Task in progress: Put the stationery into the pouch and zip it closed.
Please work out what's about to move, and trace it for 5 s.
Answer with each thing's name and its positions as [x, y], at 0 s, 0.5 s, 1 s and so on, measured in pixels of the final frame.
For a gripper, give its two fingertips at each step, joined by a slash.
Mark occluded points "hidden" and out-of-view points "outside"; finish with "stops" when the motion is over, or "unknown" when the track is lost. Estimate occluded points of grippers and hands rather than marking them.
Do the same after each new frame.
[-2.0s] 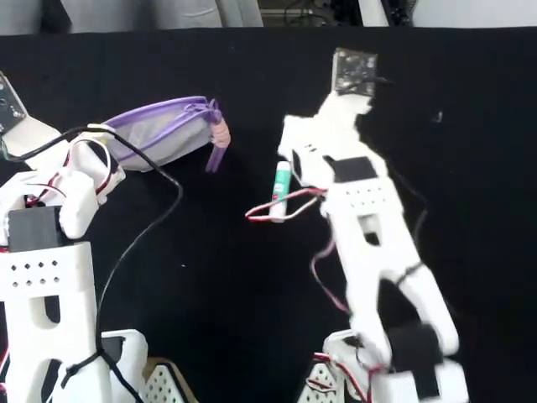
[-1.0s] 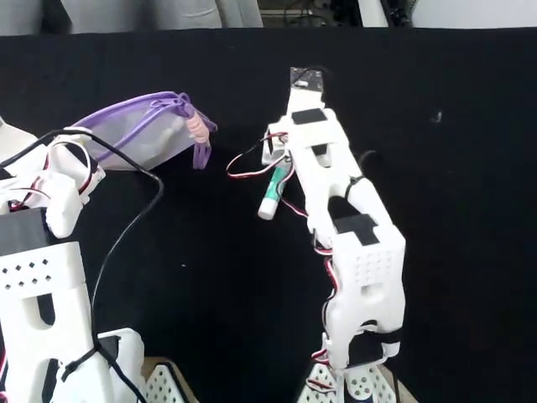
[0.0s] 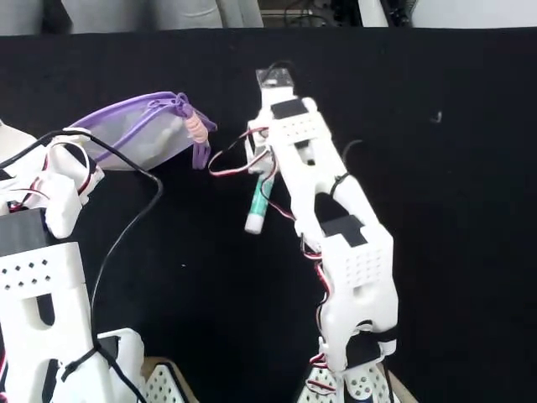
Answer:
green and white glue stick: [261, 202] [250, 192] [250, 192] [250, 192] [251, 192] [274, 170] [274, 113] [275, 100] [270, 106] [243, 106] [217, 105]
purple mesh zipper pouch: [134, 135] [136, 136] [136, 136] [136, 136] [136, 136] [136, 136] [136, 136] [139, 136] [147, 137] [157, 138] [167, 139]
left gripper: [81, 146]/[86, 151] [84, 147]/[89, 152] [84, 147]/[89, 152] [84, 147]/[89, 152] [84, 147]/[89, 152] [84, 147]/[89, 152] [84, 147]/[89, 152] [88, 147]/[93, 152] [97, 146]/[102, 151] [107, 146]/[112, 151] [118, 147]/[123, 152]
right gripper: [258, 171]/[276, 176] [270, 136]/[283, 139] [264, 157]/[292, 161] [245, 172]/[273, 186] [248, 177]/[266, 187] [272, 154]/[289, 165] [268, 97]/[287, 107] [267, 82]/[288, 91] [260, 80]/[285, 87] [233, 85]/[260, 86] [205, 89]/[236, 85]

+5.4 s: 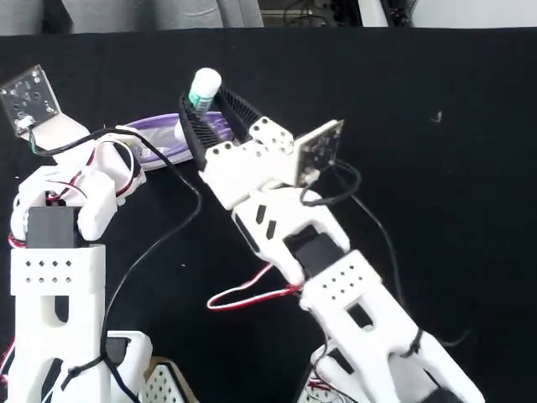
green and white glue stick: [196, 104] [186, 121] [176, 138] [170, 142] stops
right gripper: [183, 93]/[216, 84] [178, 96]/[213, 81] [174, 99]/[210, 79] [195, 84]/[232, 63] [225, 51]/[270, 30] [232, 79]/[268, 60] [223, 132]/[248, 112] [218, 151]/[243, 130] [218, 154]/[243, 134] [219, 147]/[245, 127] [220, 135]/[242, 121]

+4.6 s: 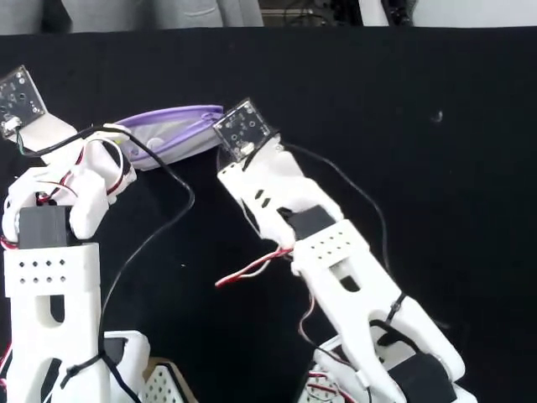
left gripper: [118, 145]/[123, 150] [118, 145]/[123, 150] [118, 145]/[123, 150] [106, 128]/[122, 132] [93, 109]/[120, 111] [79, 122]/[111, 121] [107, 150]/[131, 163] [109, 145]/[130, 157] [102, 131]/[123, 138] [95, 118]/[116, 120] [99, 136]/[126, 134]
right gripper: [219, 145]/[245, 126] [221, 132]/[241, 120] [222, 133]/[236, 125] [221, 129]/[234, 122] [221, 124]/[234, 117] [215, 105]/[230, 97] [212, 97]/[228, 88] [197, 114]/[213, 104] [179, 136]/[193, 126] [161, 158]/[174, 147] [159, 156]/[172, 144]

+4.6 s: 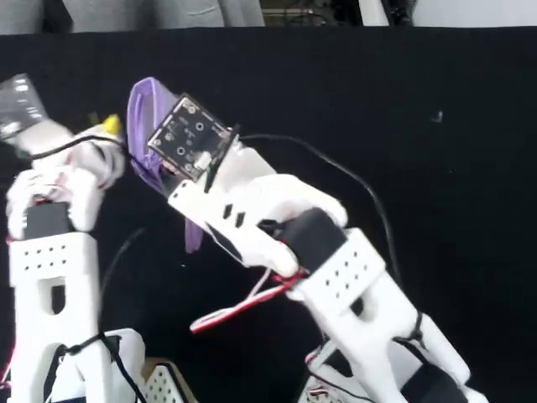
purple mesh zipper pouch: [173, 140] [179, 143] [184, 146] [189, 147] [191, 146] [193, 144] [192, 146] [192, 145] [192, 145] [193, 145] [198, 150]
left gripper: [93, 115]/[115, 116] [101, 141]/[129, 138] [108, 167]/[143, 160] [115, 183]/[154, 174] [121, 164]/[157, 153] [129, 151]/[171, 142] [122, 148]/[166, 138] [127, 141]/[170, 130] [132, 131]/[167, 127] [144, 128]/[163, 129] [153, 136]/[166, 137]
right gripper: [158, 163]/[170, 151] [159, 154]/[172, 142] [160, 146]/[173, 134] [162, 137]/[176, 126] [169, 129]/[184, 119] [175, 128]/[189, 118] [173, 131]/[186, 121] [173, 131]/[187, 121] [174, 132]/[187, 122] [176, 132]/[189, 122] [194, 124]/[207, 114]

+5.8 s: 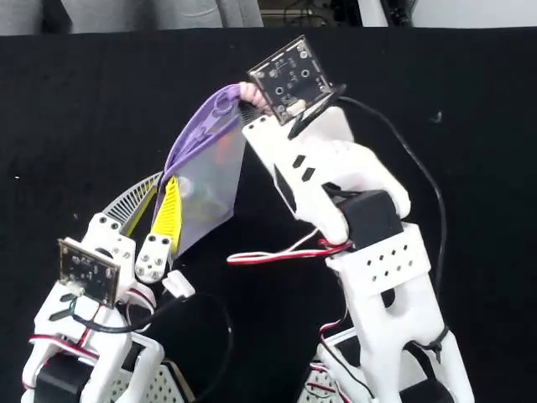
green and white glue stick: [201, 196] [209, 188] [219, 178] [284, 122] [276, 123] [271, 182] [279, 208] [286, 234] [279, 230] [271, 225] [267, 222]
purple mesh zipper pouch: [201, 172] [211, 168] [225, 157] [278, 110] [270, 110] [281, 173] [283, 188] [285, 203] [279, 201] [274, 198] [260, 195]
left gripper: [163, 171]/[175, 176] [162, 173]/[173, 177] [160, 177]/[169, 182] [142, 173]/[149, 175] [142, 173]/[152, 175] [102, 170]/[158, 174] [98, 172]/[154, 175] [94, 175]/[150, 176] [120, 206]/[174, 223] [146, 238]/[197, 270] [162, 255]/[212, 295]
right gripper: [239, 102]/[255, 91] [276, 86]/[294, 76] [300, 76]/[321, 66] [336, 65]/[357, 55] [319, 71]/[339, 61] [289, 100]/[309, 88] [293, 116]/[312, 103] [296, 133]/[315, 118] [281, 129]/[301, 112] [267, 126]/[286, 105] [241, 126]/[260, 105]

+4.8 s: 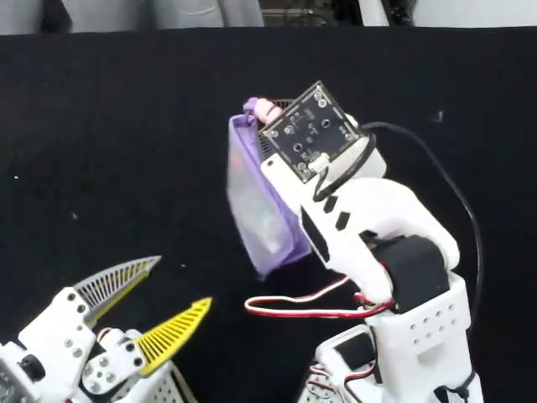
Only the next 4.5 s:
green and white glue stick: [267, 222] hidden hidden hidden hidden hidden hidden [186, 179] [186, 179] [176, 179]
purple mesh zipper pouch: [270, 196] [246, 192] [221, 187] [206, 177] [193, 165] [180, 153] [182, 149] [176, 159] [175, 161] [166, 165]
left gripper: [161, 257]/[211, 298] [163, 252]/[213, 289] [165, 247]/[214, 281] [154, 228]/[201, 253] [139, 206]/[185, 222] [124, 183]/[169, 190] [100, 192]/[148, 190] [111, 201]/[163, 204] [126, 181]/[177, 185] [126, 171]/[154, 171]
right gripper: [258, 124]/[277, 102] [217, 130]/[234, 110] [176, 135]/[191, 118] [166, 138]/[181, 122] [164, 141]/[180, 125] [162, 144]/[178, 128] [162, 144]/[178, 128] [168, 140]/[184, 124] stops

